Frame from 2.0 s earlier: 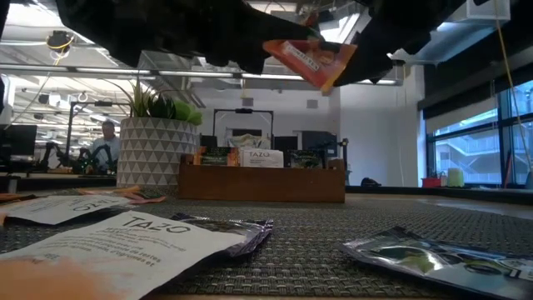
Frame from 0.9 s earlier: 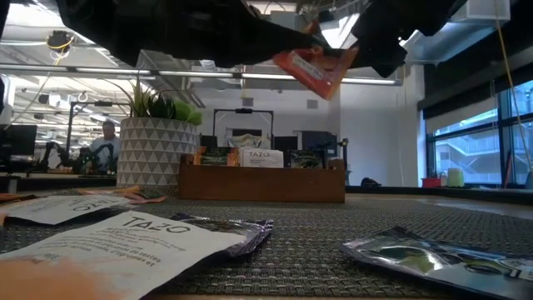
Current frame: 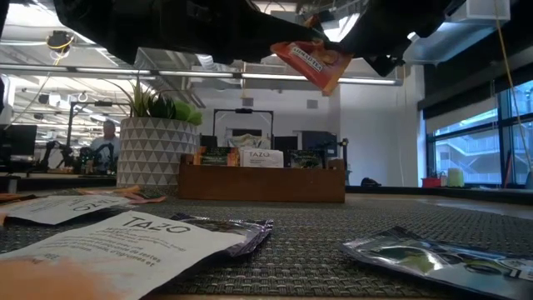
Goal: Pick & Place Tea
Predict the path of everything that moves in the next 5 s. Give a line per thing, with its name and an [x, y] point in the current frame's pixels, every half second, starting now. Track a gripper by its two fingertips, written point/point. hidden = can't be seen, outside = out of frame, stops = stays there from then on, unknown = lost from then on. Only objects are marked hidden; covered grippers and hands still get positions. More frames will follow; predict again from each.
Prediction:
orange Ahmad tea packet: [314, 58] [316, 52] [268, 52] [222, 103] [212, 153] [216, 165] stops
white and orange Tazo tea packet: [104, 257] [104, 257] [104, 257] [104, 257] [104, 257] [104, 257] [104, 257] [104, 257] [104, 257] [107, 242] [117, 224]
robot's left gripper: [310, 35]/[310, 35] [281, 34]/[280, 33] outside outside outside outside outside outside [161, 125]/[157, 123] [170, 240]/[168, 239] [181, 243]/[179, 243]
robot's right gripper: [340, 51]/[339, 54] [338, 55]/[338, 56] [291, 54]/[291, 54] [241, 102]/[241, 102] [226, 149]/[226, 148] [231, 149]/[234, 143] [250, 127]/[249, 128] [271, 114]/[268, 124] [251, 109]/[253, 126] [256, 198]/[264, 209] [252, 219]/[263, 236]

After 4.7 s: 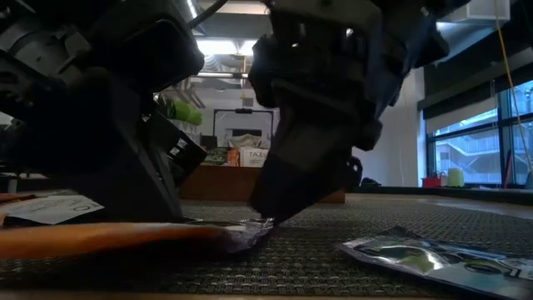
purple foil tea packet: [197, 233] [187, 232] [185, 232] [185, 232] [185, 232] [186, 233] [189, 234] [191, 232] stops
purple foil tea packet: [446, 261] [440, 265] [438, 265] [438, 265] [438, 265] [437, 264] [431, 262] [431, 262] [437, 262] stops
white and orange Tazo tea packet: [108, 237] [123, 215] [129, 215] [129, 215] [129, 215] [127, 220] [115, 241] [108, 248] [117, 247] stops
robot's left gripper: [174, 241]/[172, 241] [181, 248]/[180, 248] [185, 249]/[183, 249] [185, 249]/[184, 249] [187, 249]/[185, 249] [187, 246]/[186, 247] [164, 151]/[163, 150] [136, 261]/[134, 260] [147, 297]/[144, 297] [155, 295]/[153, 295] [160, 292]/[157, 292]
robot's right gripper: [255, 217]/[266, 229] [262, 226]/[272, 242] [263, 231]/[267, 240] [262, 223]/[265, 236] [244, 213]/[252, 230] [233, 201]/[245, 226] [231, 201]/[244, 226] [227, 199]/[246, 227] [242, 201]/[259, 234] [255, 210]/[263, 232] [249, 208]/[254, 226]

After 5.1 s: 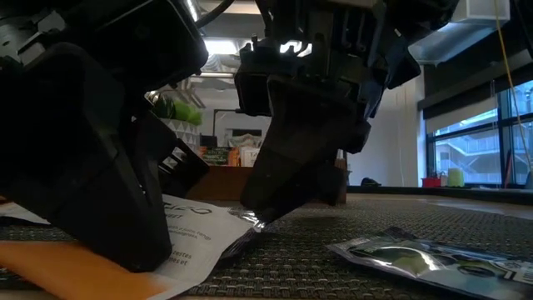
purple foil tea packet: [192, 229] [198, 227] [272, 131] [303, 122] [306, 144] [308, 165] [309, 169] stops
white and orange Tazo tea packet: [117, 247] [117, 247] [118, 259] [118, 259] [118, 259] [118, 259] [118, 259] [118, 259] [118, 259] [115, 260] [109, 259]
robot's left gripper: [160, 292]/[158, 292] [153, 271]/[152, 271] outside outside outside outside outside outside [363, 139]/[363, 138] [375, 124]/[378, 117] [359, 150]/[380, 109]
robot's right gripper: [246, 208]/[252, 225] [248, 216]/[248, 217] [295, 108]/[295, 108] [317, 102]/[317, 102] [320, 139]/[320, 138] [320, 145]/[321, 142] [328, 110]/[324, 114] [396, 58]/[374, 77] outside/[471, 209] outside/[516, 245] outside

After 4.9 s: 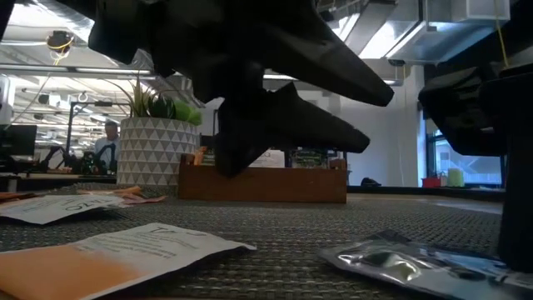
purple foil tea packet: [432, 268] [432, 267] [429, 264] [422, 256] [415, 248] [406, 234] [381, 197] [285, 133] [259, 112] [260, 115] [265, 114]
white and orange Tazo tea packet: [110, 261] [106, 253] [106, 251] [110, 256] [114, 261] [117, 261] [124, 258] [128, 260] stops
robot's left gripper: [365, 143]/[384, 103] [340, 221]/[368, 185] [319, 237]/[347, 215] [328, 253]/[353, 236] [326, 256]/[350, 239] [353, 237]/[358, 234] [369, 167]/[369, 167] [278, 101]/[278, 101] [254, 89]/[254, 89] [257, 98]/[257, 98] [261, 89]/[261, 89]
robot's right gripper: outside outside outside outside/[490, 296] outside/[417, 259] outside/[419, 258] [498, 288]/[424, 245] [484, 43]/[414, 57] [333, 120]/[328, 119] [291, 99]/[290, 102] [272, 71]/[272, 79]

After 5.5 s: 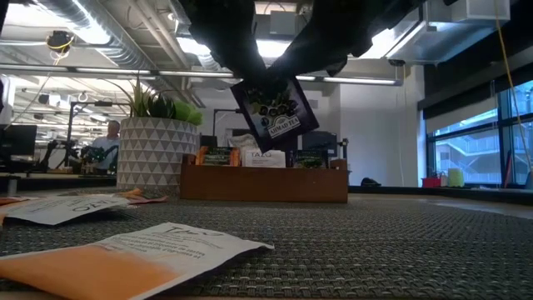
purple foil tea packet: [274, 110] [286, 125] [321, 119] [315, 135] [310, 151] [310, 163] [311, 171] [311, 171] [311, 171] [311, 171] hidden
white and orange Tazo tea packet: [129, 261] [129, 261] [129, 261] [129, 261] [129, 261] [129, 261] [129, 261] [129, 261] [134, 258] [157, 241] [172, 228]
robot's left gripper: [268, 88]/[268, 88] [268, 89]/[268, 88] [245, 40]/[240, 28] outside outside outside outside [135, 10]/outside outside [78, 295]/outside [97, 296]/outside
robot's right gripper: [272, 74]/[272, 76] [282, 92]/[282, 92] [317, 92]/[317, 92] [318, 92]/[318, 92] [311, 131]/[311, 131] [312, 139]/[313, 139] [311, 129]/[314, 128] [320, 76]/[313, 85] [282, 65]/[279, 92] [232, 160]/[238, 181] [247, 159]/[250, 186]

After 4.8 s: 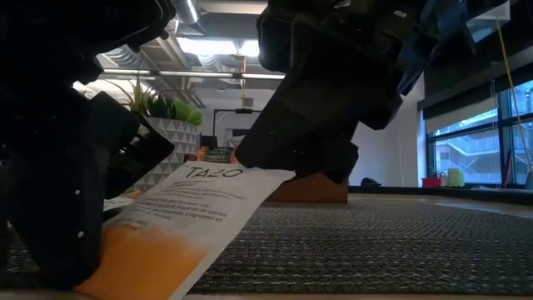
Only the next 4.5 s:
white and orange Tazo tea packet: [171, 229] [175, 225] [182, 219] [185, 199] [216, 121] [273, 101] [269, 143] [266, 153] [264, 163] [261, 176]
robot's left gripper: [93, 295]/outside [101, 296]/outside [119, 284]/[60, 295] [100, 266]/[30, 269] [86, 9]/outside outside [161, 55]/[139, 36] [167, 69]/[147, 53] [166, 71]/[146, 55] [98, 120]/[78, 103]
robot's right gripper: [238, 165]/[244, 187] [256, 156]/[257, 185] [249, 162]/[253, 182] [250, 169]/[250, 170] [270, 75]/[270, 76] [289, 80]/[289, 80] [280, 133]/[280, 133] [275, 139]/[275, 138] [274, 138]/[274, 137] [258, 111]/[259, 116]

